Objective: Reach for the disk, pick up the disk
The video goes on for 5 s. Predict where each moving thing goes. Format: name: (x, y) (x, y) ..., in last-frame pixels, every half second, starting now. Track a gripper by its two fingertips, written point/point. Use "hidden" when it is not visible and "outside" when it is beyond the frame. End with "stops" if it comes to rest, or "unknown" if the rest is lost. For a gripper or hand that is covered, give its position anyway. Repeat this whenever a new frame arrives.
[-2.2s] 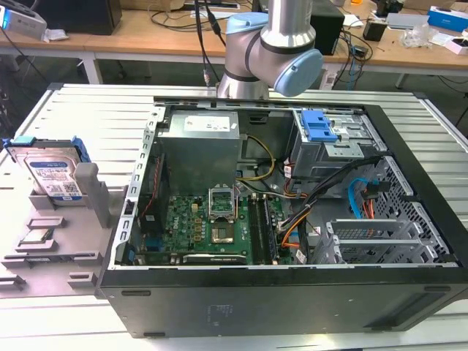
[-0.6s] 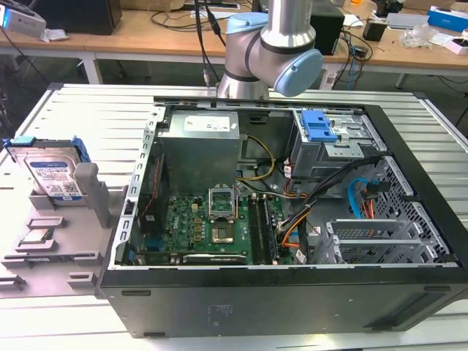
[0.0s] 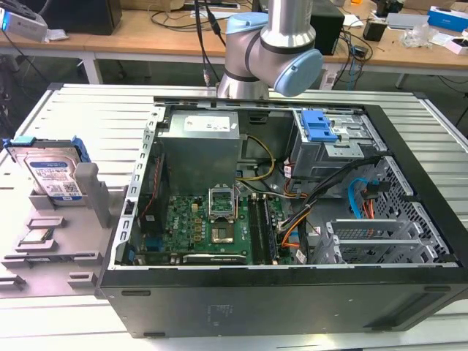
black two-finger gripper: (0, 146)/(8, 131) (0, 145)/(9, 131) (0, 145)/(10, 132) (0, 145)/(11, 131) (0, 145)/(11, 131) (0, 144)/(11, 130) (1, 143)/(14, 128) (1, 141)/(16, 125) (3, 140)/(19, 122) stops

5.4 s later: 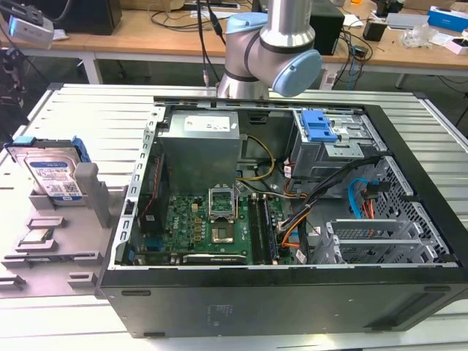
black two-finger gripper: (7, 142)/(23, 124) (8, 144)/(24, 125) (9, 145)/(25, 127) (10, 147)/(26, 128) (11, 149)/(27, 130) (14, 150)/(29, 131) (16, 151)/(30, 133) (18, 152)/(32, 134) (21, 155)/(35, 137) (25, 160)/(38, 142) (28, 165)/(41, 148)

